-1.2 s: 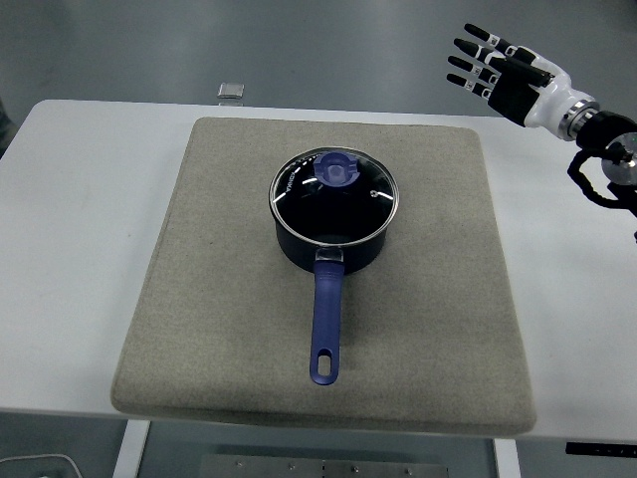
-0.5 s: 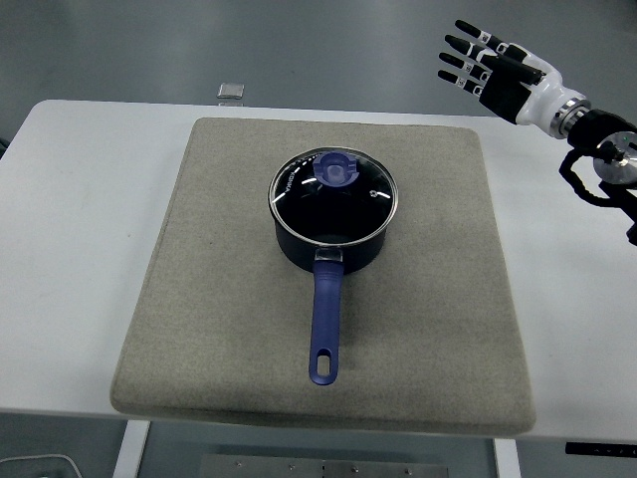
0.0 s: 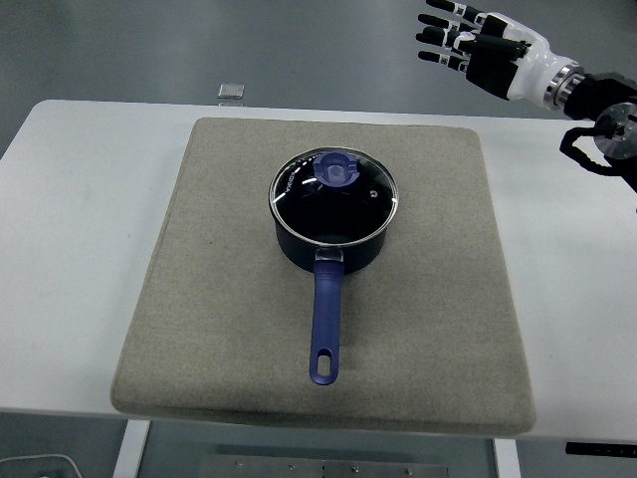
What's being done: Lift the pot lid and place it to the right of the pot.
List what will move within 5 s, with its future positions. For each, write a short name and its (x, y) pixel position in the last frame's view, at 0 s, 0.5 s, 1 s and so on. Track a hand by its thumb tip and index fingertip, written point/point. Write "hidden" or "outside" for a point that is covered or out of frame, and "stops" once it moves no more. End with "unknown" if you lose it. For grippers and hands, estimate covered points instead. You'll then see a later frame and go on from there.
glass pot lid with blue knob: (333, 196) (333, 196) (333, 196) (333, 196) (333, 196) (333, 196) (333, 196) (333, 196) (333, 195) (332, 190) (346, 176)
black and white robot hand: (460, 45)/(427, 1) (399, 76)/(380, 25) (365, 128)/(343, 71) (370, 164)/(329, 110) (373, 178)/(319, 132) (364, 186)/(308, 146) (357, 191)/(304, 158) (356, 193)/(307, 167) (356, 189)/(310, 161) (355, 182)/(310, 155) (368, 168)/(325, 141)

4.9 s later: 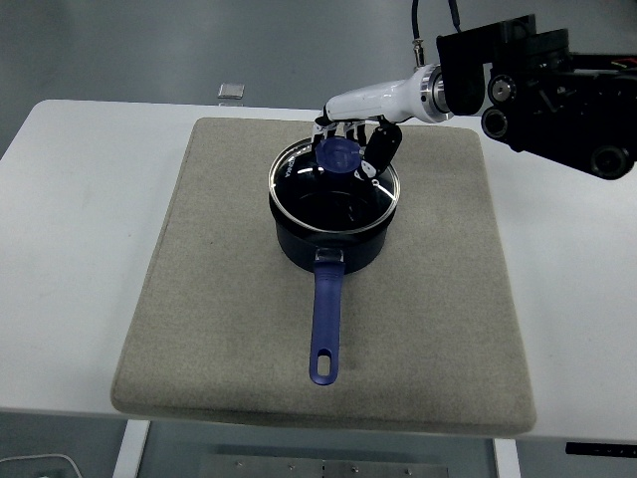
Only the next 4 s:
glass pot lid with blue knob: (334, 184) (388, 146) (434, 149) (452, 171) (452, 189) (451, 200) stops
black and white robot hand: (357, 176)/(313, 149) (406, 140)/(371, 111) (450, 144)/(420, 116) (467, 167)/(440, 140) (466, 186)/(439, 155) (461, 187)/(428, 141) (428, 132)/(408, 78) (447, 61)/(430, 16) (466, 48)/(445, 12)

